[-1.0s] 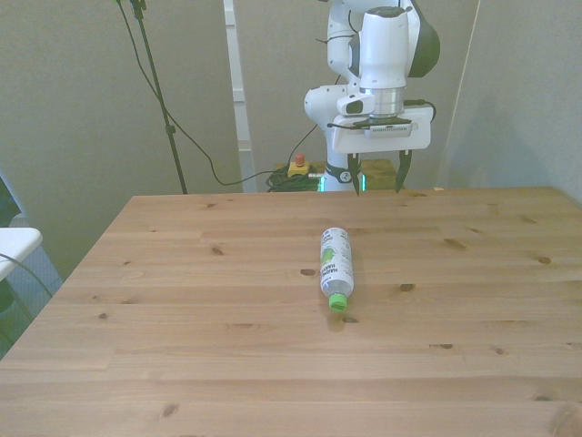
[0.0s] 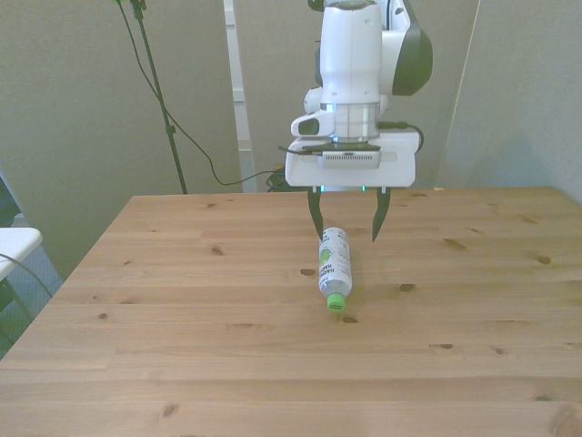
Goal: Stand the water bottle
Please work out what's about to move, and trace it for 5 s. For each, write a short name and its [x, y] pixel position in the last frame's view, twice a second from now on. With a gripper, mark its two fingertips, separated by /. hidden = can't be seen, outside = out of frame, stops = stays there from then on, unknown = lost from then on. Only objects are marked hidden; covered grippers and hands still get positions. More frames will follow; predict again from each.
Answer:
white water bottle with green cap: [335, 267] [337, 267] [338, 267] [338, 267] [347, 254] [356, 241] [362, 233] [355, 241] [351, 250] [354, 263] [355, 268]
robot gripper: [322, 241]/[373, 241] [315, 286]/[366, 291] [306, 303]/[356, 310] [308, 305]/[351, 311] [325, 278]/[362, 283] [343, 250]/[373, 255] [355, 228]/[380, 232] [347, 223]/[373, 228] [342, 222]/[368, 228] [346, 234]/[372, 240] [346, 239]/[371, 244]

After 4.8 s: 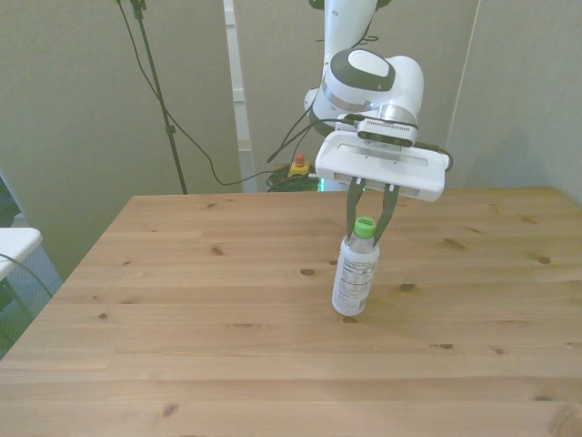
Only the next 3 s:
white water bottle with green cap: [356, 270] [352, 264] [350, 259] stops
robot gripper: [348, 241]/[374, 247] [342, 235]/[366, 240] [333, 231]/[368, 238] [334, 210]/[385, 218] [344, 185]/[398, 189] [344, 163]/[392, 162] [336, 150]/[382, 146]

